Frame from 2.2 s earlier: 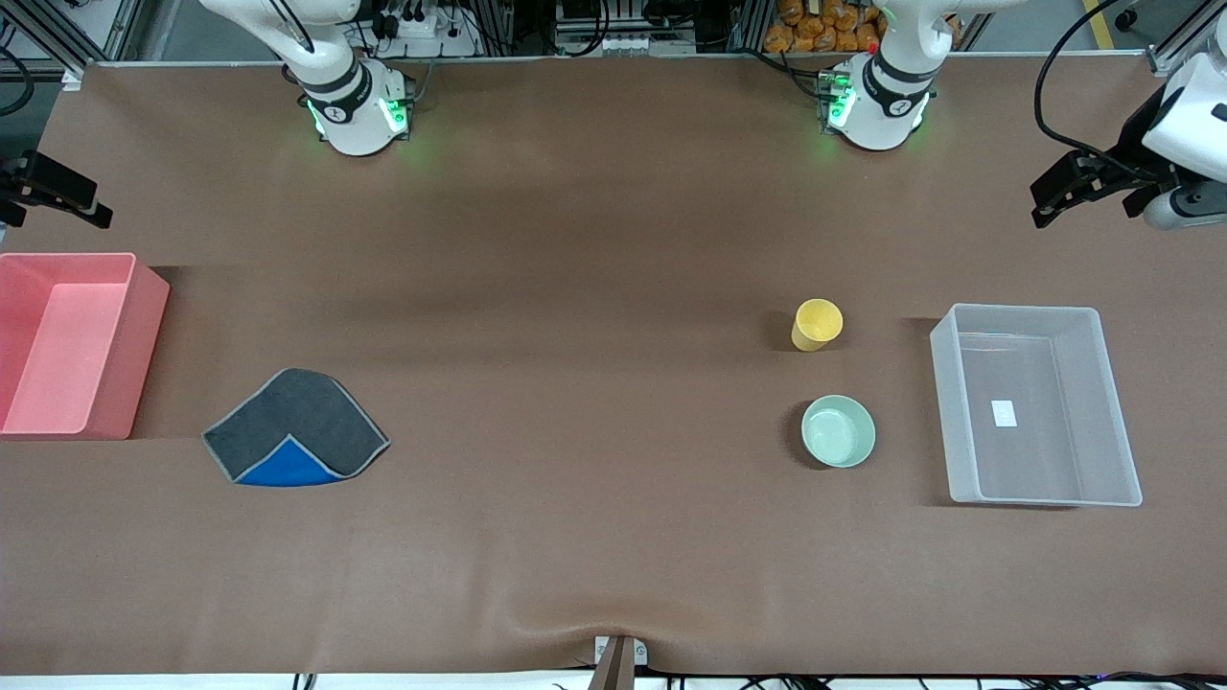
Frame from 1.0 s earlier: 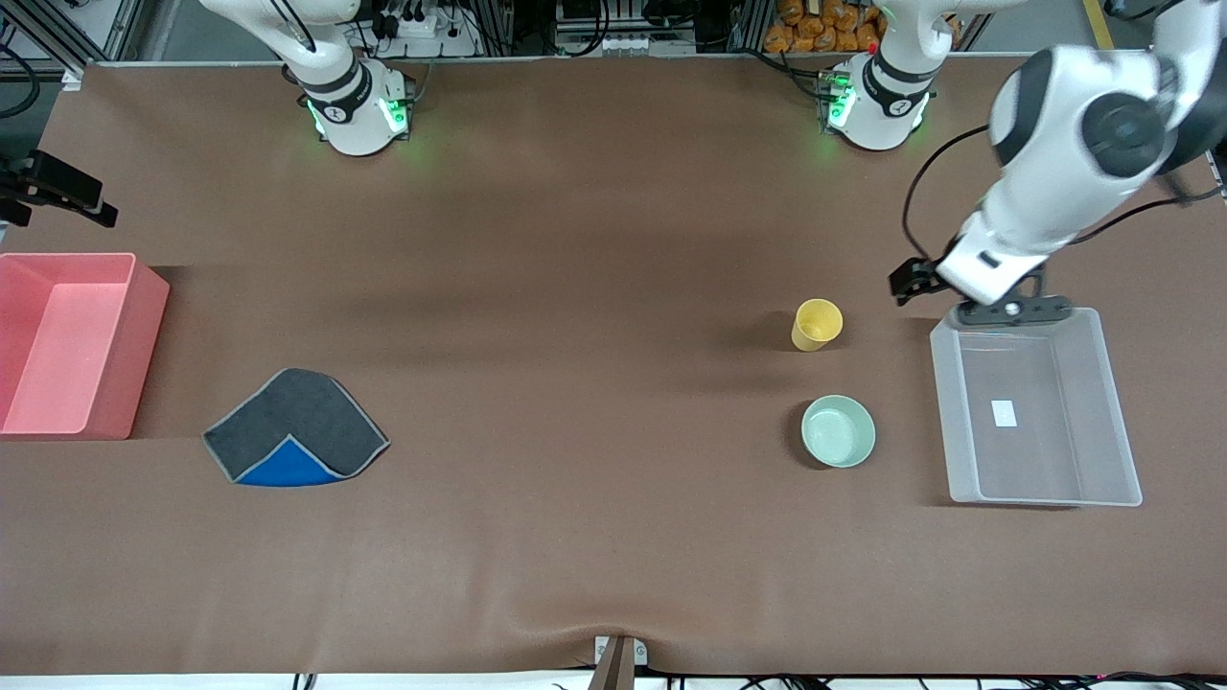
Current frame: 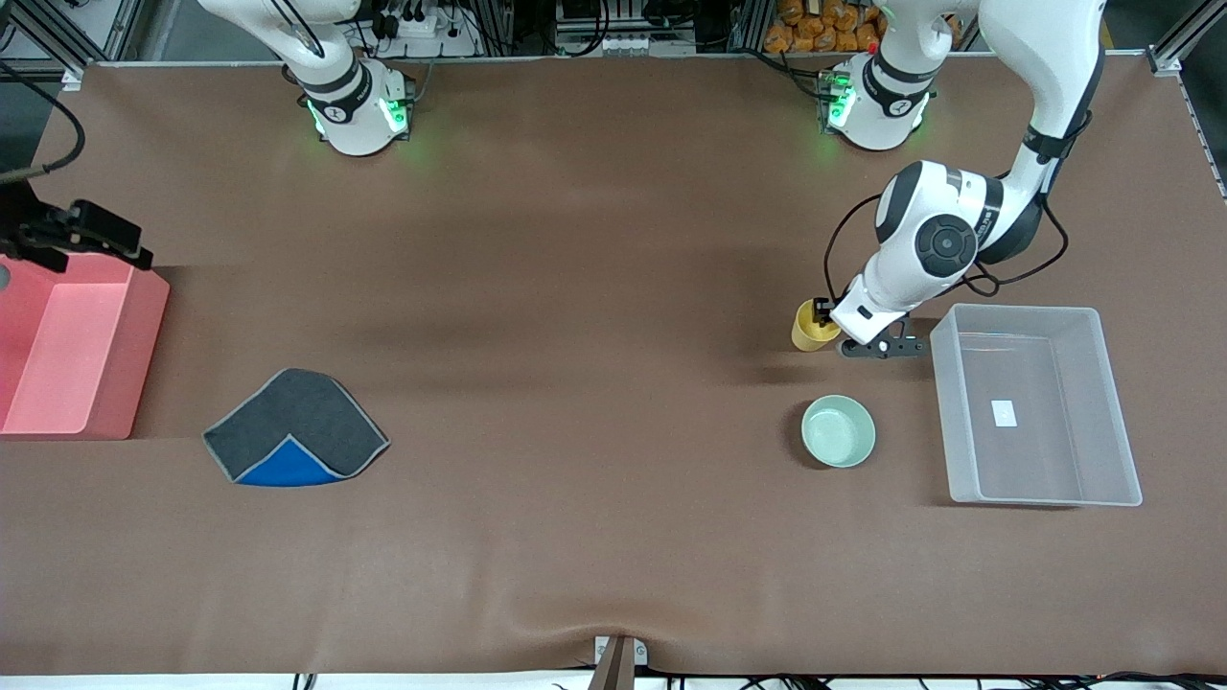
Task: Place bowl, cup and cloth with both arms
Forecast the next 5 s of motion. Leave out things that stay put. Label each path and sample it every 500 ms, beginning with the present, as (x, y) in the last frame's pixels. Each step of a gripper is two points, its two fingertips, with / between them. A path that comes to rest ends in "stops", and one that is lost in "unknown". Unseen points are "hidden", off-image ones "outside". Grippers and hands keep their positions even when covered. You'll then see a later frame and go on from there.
yellow cup: (817, 326) (828, 327) (885, 330) (987, 343) (1010, 351) stops
grey and blue cloth: (295, 429) (295, 429) (295, 429) (295, 429) (295, 429) (295, 429) (295, 429) (295, 429) (290, 432) (282, 437) (267, 439)
robot's left gripper: (820, 322)/(854, 321) (832, 322)/(834, 322) (906, 326)/(907, 326) (1044, 342)/(1046, 343) (1036, 355)/(1038, 356) (1026, 355)/(1043, 359) (1105, 344)/(1171, 356) (1100, 348)/(1176, 343) (1067, 323)/(1140, 309) (1063, 320)/(1137, 307) (1056, 319)/(1131, 306)
robot's right gripper: (69, 263)/(147, 261) (102, 320)/(176, 315) (120, 355)/(190, 353) (124, 421)/(192, 420) (161, 462)/(223, 454) (202, 483)/(257, 460) (218, 474)/(269, 459) (238, 467)/(287, 459) (247, 469)/(286, 465) (265, 470)/(271, 469) (251, 474)/(257, 473)

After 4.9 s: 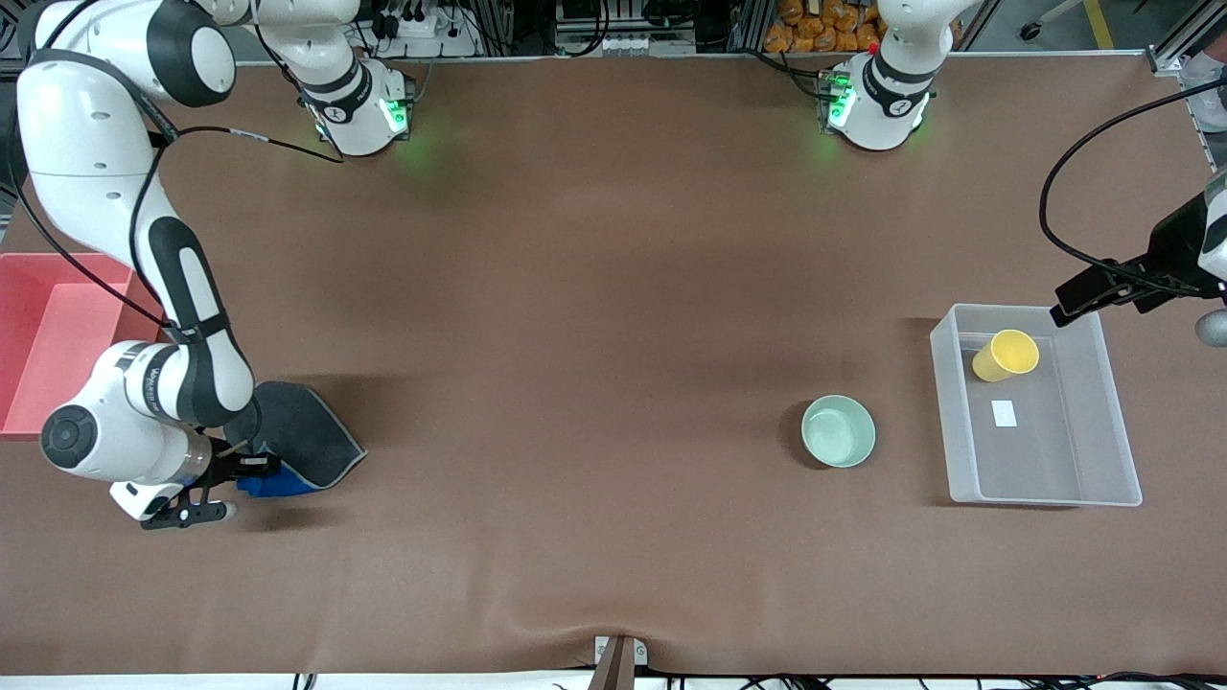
mint green bowl: (838, 431) (838, 431) (838, 431) (838, 431) (838, 431) (838, 431) (838, 431) (832, 435) (837, 442) (878, 447) (984, 421)
grey and blue cloth: (278, 439) (232, 439) (148, 407) (62, 373) (20, 344) (10, 317) (6, 314) (26, 327) (43, 335) stops
robot's left gripper: (1059, 319)/(1133, 306) (1052, 318)/(1127, 306) (1032, 315)/(1108, 305) (975, 323)/(1047, 319) (911, 380)/(980, 381) (853, 410)/(911, 411) (849, 433)/(901, 435) (848, 436)/(864, 435) (861, 451)/(863, 450) (916, 446)/(919, 445) (1021, 428)/(1024, 428)
robot's right gripper: (259, 473)/(265, 472) (211, 459)/(218, 458) (79, 419)/(89, 418) outside outside outside outside outside outside outside/(2, 337) outside/(9, 337)

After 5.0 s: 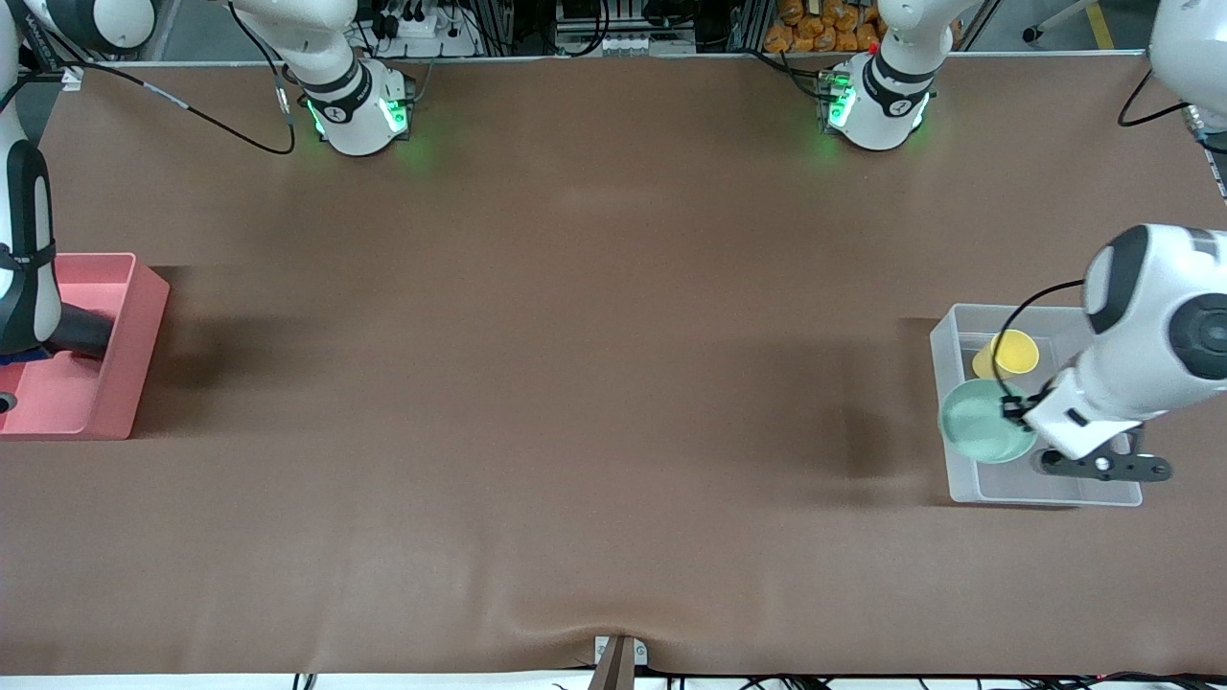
mint green bowl: (989, 420) (1044, 402) (1020, 417) (1018, 431) stops
robot's left gripper: (1026, 426)/(1028, 426) (1086, 409)/(1088, 409) (1054, 426)/(1056, 426) (1054, 433)/(1067, 435) (1042, 429)/(1101, 440) (1020, 380)/(1096, 390) (1011, 336)/(1095, 342) (1038, 321)/(1125, 325) (1028, 294)/(1112, 300) (1016, 245)/(1102, 251) (1039, 273)/(1120, 270)
robot's right gripper: outside/(9, 337) (0, 337)/(10, 337) (0, 337)/(10, 337) outside/(35, 342) outside/(51, 354) (21, 367)/(98, 359) (57, 307)/(136, 306) (69, 238)/(143, 245) (72, 221)/(148, 227) (46, 221)/(123, 226) (43, 226)/(121, 228)

